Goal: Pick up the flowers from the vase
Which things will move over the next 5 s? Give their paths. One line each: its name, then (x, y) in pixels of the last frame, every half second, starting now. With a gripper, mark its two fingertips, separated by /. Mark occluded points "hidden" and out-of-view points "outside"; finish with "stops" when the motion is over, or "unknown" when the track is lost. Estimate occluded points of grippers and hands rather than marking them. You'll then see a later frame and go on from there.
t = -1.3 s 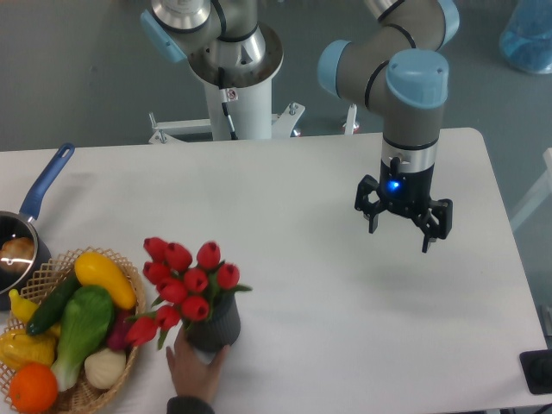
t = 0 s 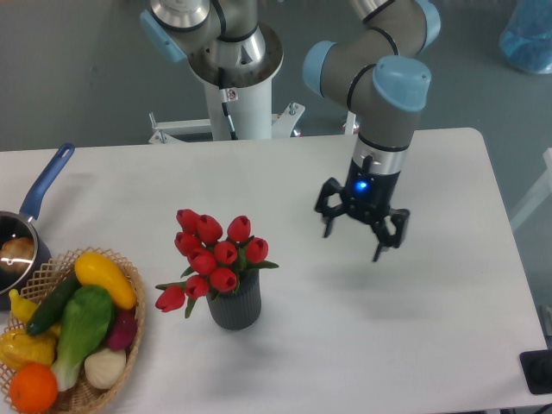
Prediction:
red tulip bouquet: (216, 261) (216, 261) (216, 261) (218, 262) (230, 264) (242, 267) (276, 255) (304, 235) (368, 228) (418, 230) (416, 266)
gripper: (376, 256)/(331, 235) (328, 266)/(280, 238) (276, 278)/(231, 243) (260, 278)/(219, 243) (235, 261)/(235, 261) (247, 252)/(247, 252) (267, 239)/(267, 239) (287, 219)/(287, 219) (344, 199)/(344, 199) (405, 217)/(405, 217) (418, 245)/(418, 245)

